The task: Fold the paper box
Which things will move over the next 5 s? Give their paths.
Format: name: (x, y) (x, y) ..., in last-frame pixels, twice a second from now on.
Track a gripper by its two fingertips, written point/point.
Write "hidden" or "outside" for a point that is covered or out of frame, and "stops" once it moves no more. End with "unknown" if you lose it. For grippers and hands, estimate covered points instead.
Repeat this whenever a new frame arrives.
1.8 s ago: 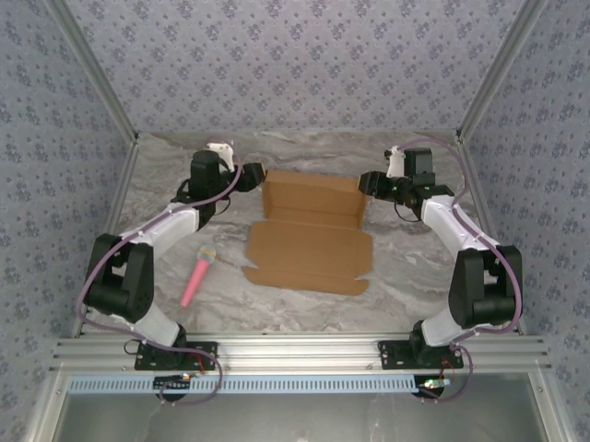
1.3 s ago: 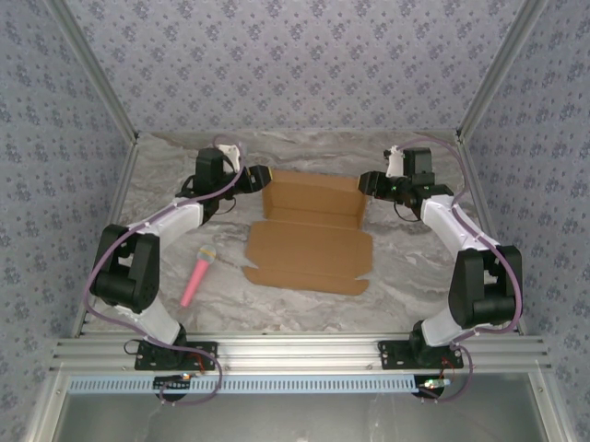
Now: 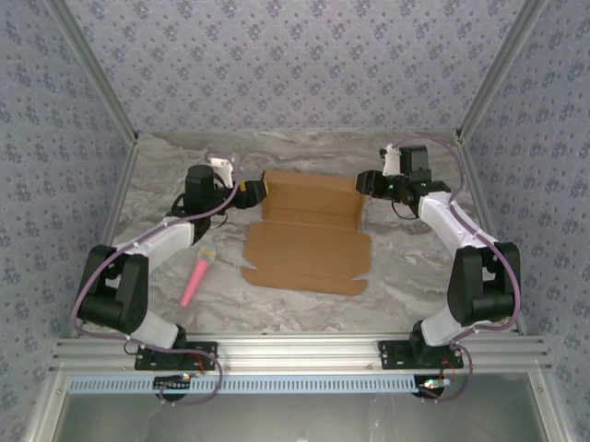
brown cardboard box: (308, 234) (308, 234) (305, 232) (304, 233) (297, 238) (289, 245) (287, 249) (286, 251) (290, 246) (295, 238) (301, 231)
robot's left gripper: (249, 185)/(266, 185) (260, 194)/(273, 199) (259, 188)/(269, 191) (264, 183)/(268, 185) (265, 178)/(266, 179) (268, 186)/(269, 186) (269, 194)/(272, 196) (266, 190)/(276, 196) (268, 191)/(282, 199) (271, 192)/(288, 201) (275, 170)/(295, 180)
robot's right gripper: (357, 183)/(368, 185) (357, 183)/(368, 185) (357, 183)/(368, 185) (357, 183)/(370, 185) (362, 174)/(379, 176) (379, 172)/(399, 173) (368, 190)/(387, 191) (346, 203)/(365, 201) (348, 197)/(367, 195) (342, 200)/(362, 197) (332, 205)/(350, 201)

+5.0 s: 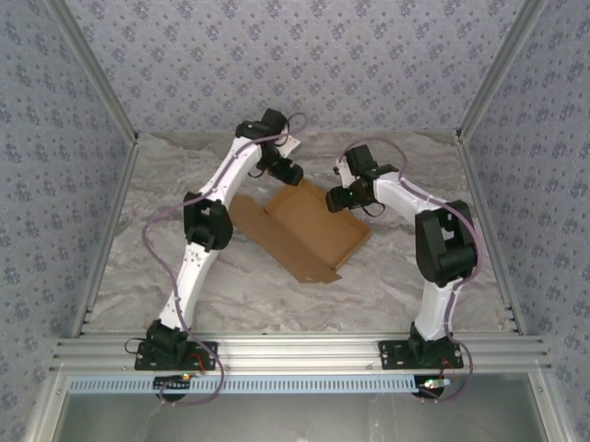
brown cardboard box: (301, 231) (321, 218) (341, 205) (329, 196) (309, 188) (296, 180) stops
pink toy microphone: hidden hidden (198, 274) (198, 274) (198, 274) (198, 274) (198, 274) (205, 278) (209, 281) (210, 281) (214, 286)
robot's left gripper: (275, 172)/(295, 182) (268, 120)/(292, 130) (237, 119)/(263, 125) (216, 153)/(243, 154) (205, 196)/(229, 190) (197, 211)/(221, 204) (196, 242)/(223, 234) (199, 259)/(226, 253) (211, 267)/(233, 264) (205, 266)/(232, 262) (209, 280)/(235, 276)
robot's right gripper: (332, 205)/(350, 201) (341, 202)/(353, 200) (385, 204)/(395, 207) (372, 215)/(387, 222) (345, 223)/(360, 229) (323, 230)/(337, 235) (321, 226)/(335, 231) (324, 223)/(339, 229) stops

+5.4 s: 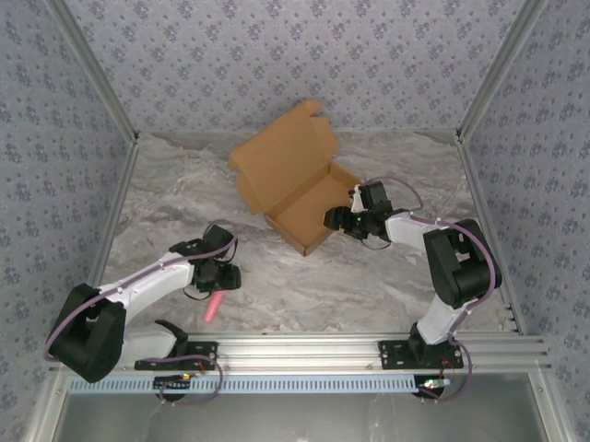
pink toy microphone: (218, 292) (224, 292) (227, 293) (242, 277) (281, 231) (312, 195) (315, 198) (311, 200) stops
robot's left gripper: (216, 285)/(234, 283) (220, 283)/(239, 281) (225, 287)/(237, 287) (233, 272)/(241, 272) (278, 207)/(285, 209) (312, 192)/(319, 195) (313, 196)/(321, 200) (312, 191)/(324, 197) (275, 157)/(296, 167) (204, 184)/(231, 182) (198, 191)/(223, 182)
robot's right gripper: (325, 221)/(340, 228) (327, 221)/(341, 227) (327, 220)/(341, 226) (328, 219)/(345, 224) (347, 207)/(366, 212) (363, 207)/(383, 213) (364, 208)/(384, 213) (363, 208)/(383, 213) (347, 206)/(368, 208) (351, 175)/(370, 178) (344, 188)/(362, 190)

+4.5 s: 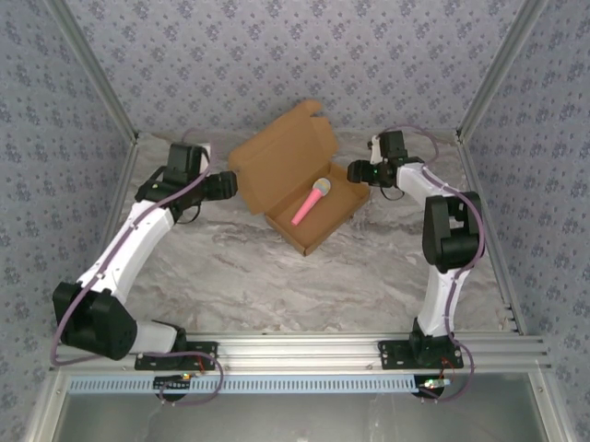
brown cardboard box: (294, 178) (295, 178) (296, 179) (295, 179) (295, 179) (296, 180) (300, 187) (311, 204) stops
pink toy microphone: (311, 200) (308, 203) (306, 204) (303, 203) (303, 203) (303, 204) (303, 211) (310, 236) (312, 251) (314, 251) (318, 241)
robot's left gripper: (205, 184)/(231, 182) (198, 191)/(223, 182) (210, 182)/(234, 176) (226, 167)/(240, 166) (234, 165)/(243, 165) (234, 166)/(239, 166) (242, 168)/(242, 168) (258, 174)/(258, 174) (259, 174)/(259, 174) (253, 172)/(257, 173) (249, 174)/(257, 176)
robot's right gripper: (351, 175)/(371, 178) (344, 187)/(362, 190) (339, 198)/(357, 200) (346, 191)/(365, 193) (350, 177)/(369, 177) (350, 173)/(370, 173) (354, 166)/(374, 164) (367, 175)/(387, 172) (361, 175)/(368, 173) (354, 171)/(357, 170) (358, 170)/(360, 169)

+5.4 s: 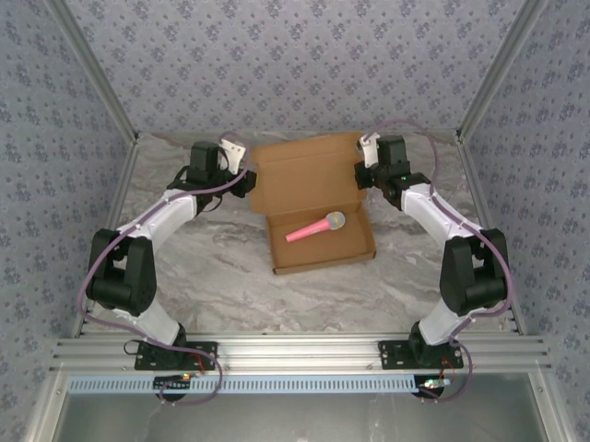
brown cardboard box: (313, 203) (313, 203) (312, 196) (310, 186) (308, 183) (307, 190) (307, 199) (308, 206) (311, 216) stops
pink toy microphone: (317, 227) (316, 227) (314, 222) (311, 223) (309, 231) (308, 234) (308, 236) (309, 238) (305, 225) (298, 215) (303, 217)
robot's left gripper: (251, 175)/(256, 177) (253, 178)/(258, 179) (255, 171)/(255, 171) (254, 158)/(254, 158) (252, 165)/(252, 165) (253, 176)/(253, 176) (254, 186)/(254, 186) (255, 194)/(256, 194) (258, 207)/(260, 206) (250, 212)/(259, 211) (236, 217)/(260, 215)
robot's right gripper: (359, 167)/(362, 166) (360, 170)/(362, 170) (358, 166)/(361, 166) (356, 149)/(359, 149) (352, 152)/(354, 152) (350, 160)/(353, 160) (353, 171)/(356, 170) (354, 178)/(357, 178) (358, 190)/(361, 191) stops

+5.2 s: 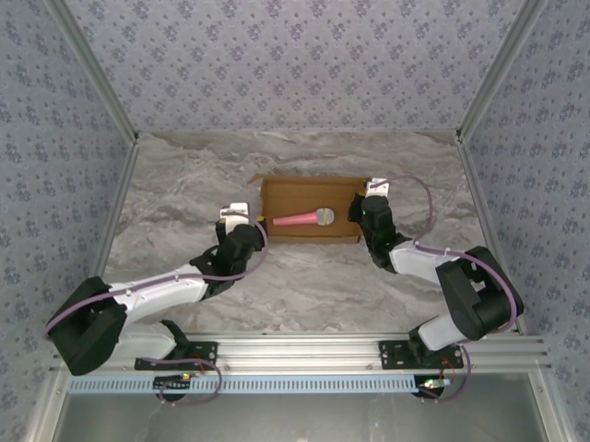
pink toy microphone: (305, 218) (306, 224) (306, 223) (305, 216) (300, 206) (300, 206) (300, 208) hidden hidden hidden hidden
robot's left gripper: (232, 220)/(257, 218) (230, 207)/(259, 210) (229, 148)/(261, 152) (252, 160)/(280, 170) (256, 169)/(283, 178) (259, 177)/(284, 187) (263, 193)/(288, 201) (265, 202)/(289, 209) (265, 211)/(289, 218) (268, 209)/(291, 218) (266, 188)/(291, 196)
robot's right gripper: (361, 194)/(363, 194) (361, 193)/(363, 193) (361, 193)/(363, 193) (360, 190)/(363, 190) (357, 194)/(366, 193) (363, 198)/(380, 196) (348, 186)/(369, 182) (324, 198)/(338, 196) (324, 209)/(338, 207) (325, 208)/(339, 205) (330, 203)/(349, 198)

